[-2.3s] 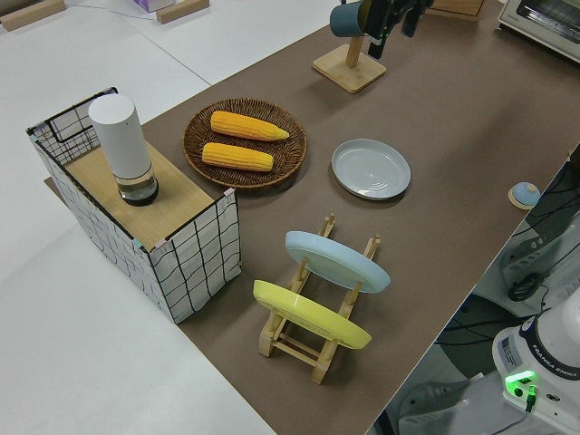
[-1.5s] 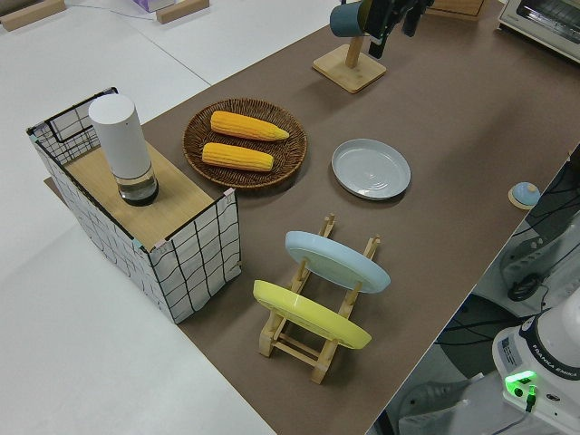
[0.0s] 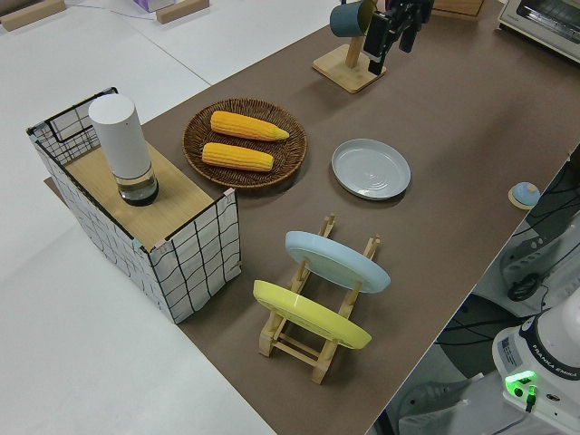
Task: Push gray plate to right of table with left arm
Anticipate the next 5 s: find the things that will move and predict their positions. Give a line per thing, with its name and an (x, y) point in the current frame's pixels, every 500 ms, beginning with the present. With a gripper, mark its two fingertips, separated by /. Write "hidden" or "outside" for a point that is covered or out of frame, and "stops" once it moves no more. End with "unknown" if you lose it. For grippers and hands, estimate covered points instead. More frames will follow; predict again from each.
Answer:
black robot gripper: (374, 73)/(405, 51) (364, 96)/(395, 74) (354, 119)/(384, 98) (346, 143)/(376, 121) (344, 164)/(373, 142) (341, 179)/(370, 157) (338, 192)/(367, 170) (337, 196)/(363, 177) (341, 195)/(358, 181) (345, 193)/(353, 186) (349, 190)/(355, 184)

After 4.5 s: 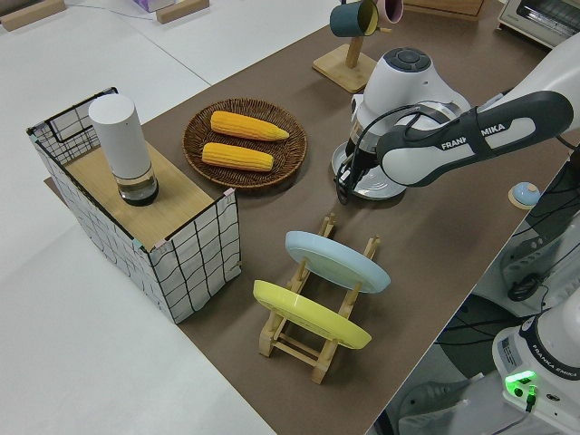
gray plate: (371, 169) (373, 166) (376, 163) (384, 158) (404, 146) (425, 136) (445, 125) (463, 112) (474, 98) (480, 93) (485, 87)
black robot gripper: (345, 193)/(353, 187) (349, 190)/(355, 184) (353, 186)/(358, 181) (362, 180)/(367, 175) (384, 167)/(388, 163) (407, 157)/(411, 152) (431, 146)/(434, 142) (451, 133)/(455, 128) (466, 119)/(469, 115) (472, 114)/(475, 109) (478, 108)/(482, 104)

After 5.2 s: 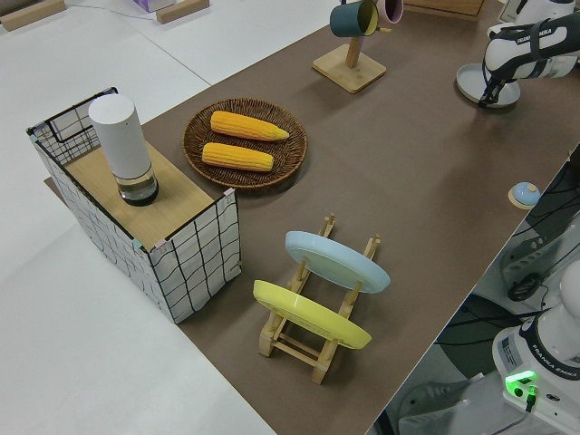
black robot gripper: (480, 106)/(484, 101) (480, 108)/(488, 97) (480, 110)/(492, 92) (462, 106)/(477, 86) (441, 103)/(460, 82) (417, 104)/(439, 82) (393, 104)/(418, 82) (376, 97)/(405, 75) (366, 88)/(398, 67) (367, 76)/(400, 56) (368, 64)/(401, 44)

